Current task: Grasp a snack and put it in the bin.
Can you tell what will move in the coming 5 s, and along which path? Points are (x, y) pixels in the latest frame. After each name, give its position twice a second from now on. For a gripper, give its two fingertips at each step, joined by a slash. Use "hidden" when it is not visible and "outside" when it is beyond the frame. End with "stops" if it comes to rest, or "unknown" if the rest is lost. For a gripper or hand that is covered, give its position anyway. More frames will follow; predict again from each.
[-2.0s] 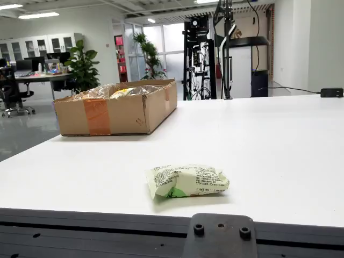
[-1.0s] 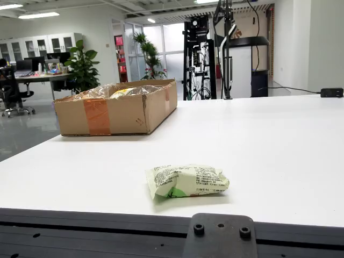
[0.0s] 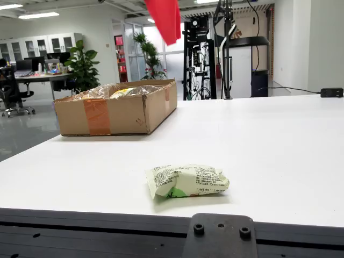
pale green snack packet: (187, 182) (187, 182) (187, 182) (187, 182) (187, 182) (187, 182) (187, 182) (189, 181) (198, 175) (186, 124) (164, 65)
red-fingered robot gripper: (171, 44)/(177, 38) (176, 100)/(179, 90) (179, 145)/(180, 130) (171, 157)/(173, 139) (182, 168)/(182, 150) (192, 179)/(190, 159) (188, 187)/(186, 167) (186, 194)/(186, 177) (197, 191)/(196, 181) (186, 139)/(187, 133) (165, 77)/(167, 74)

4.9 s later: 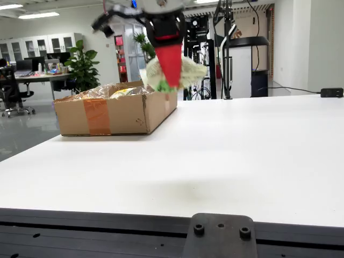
pale green snack packet: (173, 74) (129, 28) (116, 11) (122, 5) (127, 1) (119, 5) (126, 42) (132, 78) (135, 92) stops
red-fingered robot gripper: (174, 87)/(175, 83) (130, 40)/(132, 39) (116, 22)/(119, 21) (123, 16)/(126, 15) (128, 6)/(131, 6) (121, 15)/(124, 15) outside outside outside outside outside

